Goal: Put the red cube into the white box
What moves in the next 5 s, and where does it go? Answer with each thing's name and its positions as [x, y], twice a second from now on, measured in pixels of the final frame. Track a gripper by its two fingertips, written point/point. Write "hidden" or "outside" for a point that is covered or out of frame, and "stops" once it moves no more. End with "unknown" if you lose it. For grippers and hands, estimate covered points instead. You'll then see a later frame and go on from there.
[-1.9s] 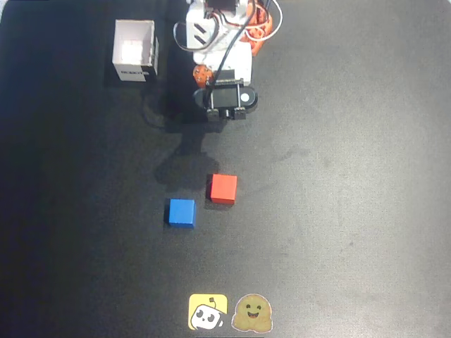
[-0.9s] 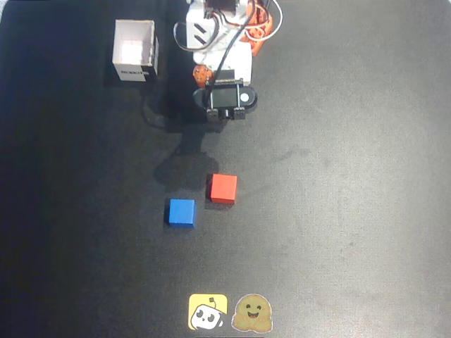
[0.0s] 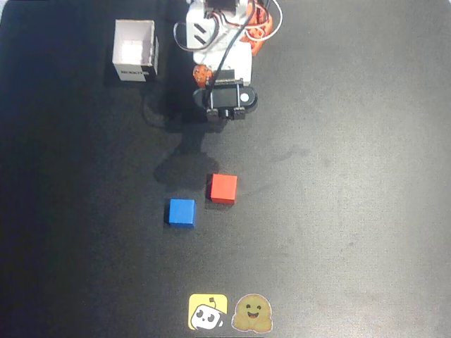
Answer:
gripper: [224, 118]/[224, 118] [224, 118]/[224, 118] [226, 121]/[226, 121] [223, 133]/[223, 133] [234, 155]/[230, 155] [239, 172]/[232, 173] [231, 180]/[213, 181] [243, 183]/[217, 186] [245, 189]/[220, 192] [242, 193]/[218, 195] [240, 194]/[225, 196]

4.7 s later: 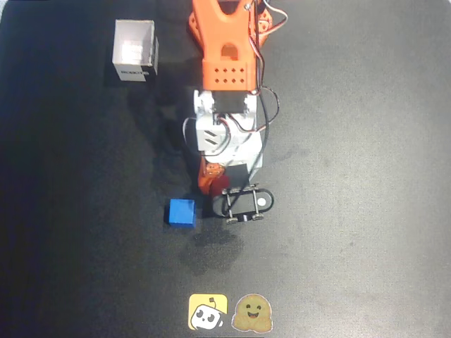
red cube: [223, 189] [216, 177] [209, 166] [202, 154] hidden hidden hidden hidden [128, 39] [126, 35] [125, 30]
gripper: [241, 195]/[219, 197] [240, 194]/[226, 196] [239, 180]/[225, 181] [211, 166]/[197, 168] [166, 147]/[151, 147] [137, 122]/[122, 120] [134, 91]/[119, 87] [129, 68]/[115, 62] [128, 57]/[114, 50] [124, 49]/[111, 41] [126, 50]/[113, 41]

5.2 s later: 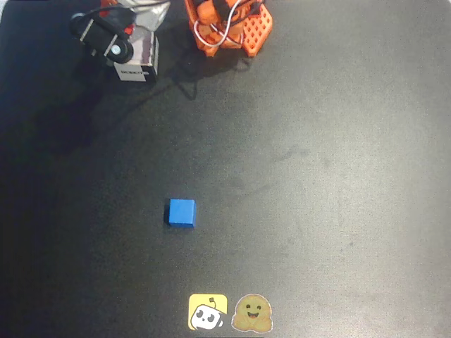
red cube: [123, 23] [128, 20] [130, 31] [131, 42] [132, 49] [132, 49] [132, 49] [132, 49] hidden [132, 49] [132, 49]
gripper: [124, 44]/[111, 35] [123, 46]/[111, 36] [126, 48]/[113, 39] [122, 47]/[106, 36] [120, 47]/[101, 32] [110, 46]/[106, 43] [91, 64]/[91, 64] [116, 118]/[115, 118] [179, 169]/[179, 169] [216, 175]/[216, 175] [227, 149]/[227, 149]

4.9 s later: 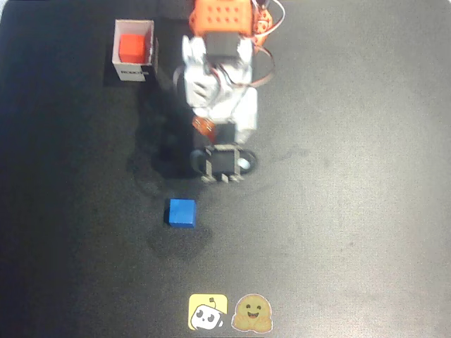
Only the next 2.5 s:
gripper: [231, 154]/[230, 154] [225, 124]/[224, 124] [227, 119]/[227, 119] [227, 118]/[227, 118] [223, 119]/[223, 119] [220, 118]/[220, 118]

